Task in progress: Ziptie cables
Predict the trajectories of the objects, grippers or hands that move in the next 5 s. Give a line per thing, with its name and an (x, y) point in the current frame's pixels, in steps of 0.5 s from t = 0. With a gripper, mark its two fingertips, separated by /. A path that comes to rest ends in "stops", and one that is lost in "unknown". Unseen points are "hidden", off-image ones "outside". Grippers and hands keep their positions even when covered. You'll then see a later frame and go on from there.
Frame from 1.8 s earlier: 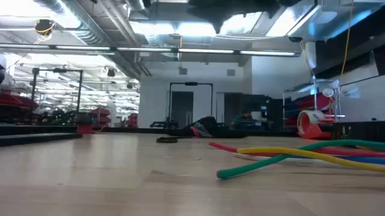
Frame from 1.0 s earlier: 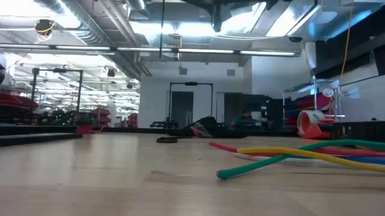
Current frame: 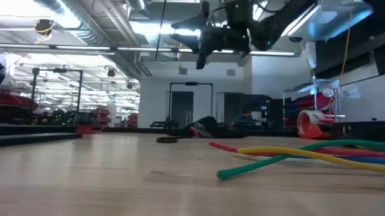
black zip tie: (162, 19) (168, 15) (173, 10) (178, 6) (180, 7) (181, 7) (180, 7) (176, 7) (171, 6) (167, 7) (159, 12)
right gripper: (169, 36)/(171, 26) (169, 31)/(171, 24) (169, 26)/(172, 21) (168, 21)/(172, 19) (170, 26)/(171, 24) (171, 32)/(171, 28) (180, 41)/(181, 32) (202, 37)/(205, 19) (212, 31)/(215, 12) (208, 32)/(208, 17) (219, 8)/(219, 2)

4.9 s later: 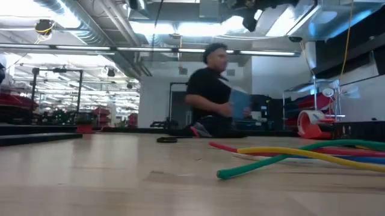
black zip tie: (159, 11) (157, 17) (161, 19) (164, 20) (164, 17) (166, 12) (167, 7) (172, 6) stops
right gripper: (224, 3)/(224, 0) (199, 29)/(198, 9) (172, 42)/(173, 22) (158, 41)/(159, 23) (154, 36)/(155, 22) (156, 21)/(157, 13) (159, 10)/(160, 7) (166, 13)/(167, 10) stops

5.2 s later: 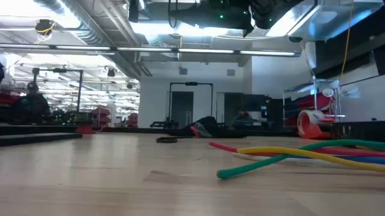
black zip tie: (173, 8) (173, 7) (174, 6) (174, 4) (171, 3) (172, 8) (171, 15) (171, 20) (171, 25) (163, 22) (161, 25)
left gripper: outside outside outside outside outside outside (170, 11)/(170, 8) (169, 14)/(170, 11) (167, 17)/(169, 14) stops
right gripper: (168, 14)/(169, 11) (169, 11)/(170, 8) (170, 7)/(172, 5) (170, 4)/(173, 2) (170, 1)/(172, 0) (167, 5)/(169, 3) (166, 10)/(168, 7) (166, 16)/(168, 14) (166, 23)/(168, 21) (169, 35)/(173, 28) (176, 20)/(179, 13)

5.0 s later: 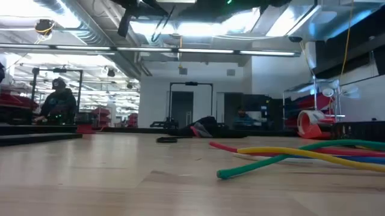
black zip tie: (161, 25) (162, 19) (164, 12) (164, 11) (166, 7) (166, 17) (165, 28) (160, 45) (155, 66) (152, 107) (148, 138)
left gripper: (167, 17)/(169, 14) (169, 9)/(171, 7) (172, 2)/(173, 0) (172, 1)/(173, 0) outside outside (158, 35)/(160, 33) (148, 53)/(151, 51) (138, 76)/(141, 74) (127, 114)/(132, 112) (120, 127)/(131, 123)
right gripper: (176, 20)/(179, 13) (176, 10)/(180, 6) (177, 1)/(180, 0) outside outside outside outside outside (223, 31)/(227, 31) (223, 63)/(229, 66) (230, 76)/(237, 80)

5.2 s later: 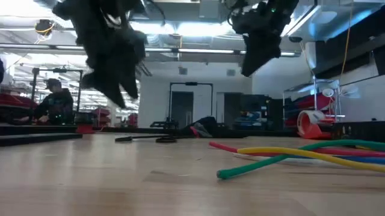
black zip tie: (148, 138) (148, 138) (148, 138) (148, 138) (148, 138) (148, 138) (148, 138) (148, 138) (165, 77) (186, 21) (195, 30)
bundle of colored cables: (331, 154) (331, 154) (331, 154) (331, 154) (331, 154) (333, 153) (335, 153) (330, 153) (293, 136) (245, 117) (232, 115)
left gripper: (124, 109)/(137, 99) (114, 69)/(119, 55) (104, 68)/(107, 65) (103, 67)/(107, 64) (103, 66)/(106, 64) (120, 89)/(127, 85) (138, 111)/(147, 107) (147, 132)/(153, 130) (167, 79)/(171, 77) (187, 24)/(190, 21) (197, 34)/(199, 30)
right gripper: (241, 74)/(247, 77) (233, 70)/(240, 77) (251, 85)/(268, 96) (330, 112)/(345, 113) (349, 143)/(365, 144) (334, 143)/(346, 144) (319, 144)/(327, 145) (294, 143)/(301, 144) (244, 96)/(250, 97) (205, 53)/(210, 56) (201, 55)/(205, 58)

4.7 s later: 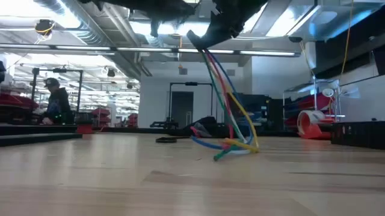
black zip tie: (191, 11) (197, 43) (201, 85) (202, 118) (204, 120) (206, 120) stops
bundle of colored cables: (230, 112) (234, 118) (238, 128) (241, 139) (241, 140) (241, 141) stops
left gripper: (192, 14)/(195, 11) (200, 47)/(202, 43) (205, 89)/(206, 85) (206, 122)/(207, 118) (209, 122)/(210, 118) (213, 122)/(214, 118) (218, 121)/(218, 117) (220, 121)/(221, 117) (220, 121)/(221, 117) (219, 123)/(219, 118) (216, 124)/(218, 120)
right gripper: (197, 46)/(202, 49) (203, 61)/(208, 64) (205, 92)/(209, 95) (201, 124)/(206, 127) (198, 122)/(204, 124) (194, 120)/(200, 122) (189, 118)/(195, 120) (187, 120)/(194, 123) (189, 129)/(198, 131) (192, 134)/(201, 135) (191, 134)/(197, 135)

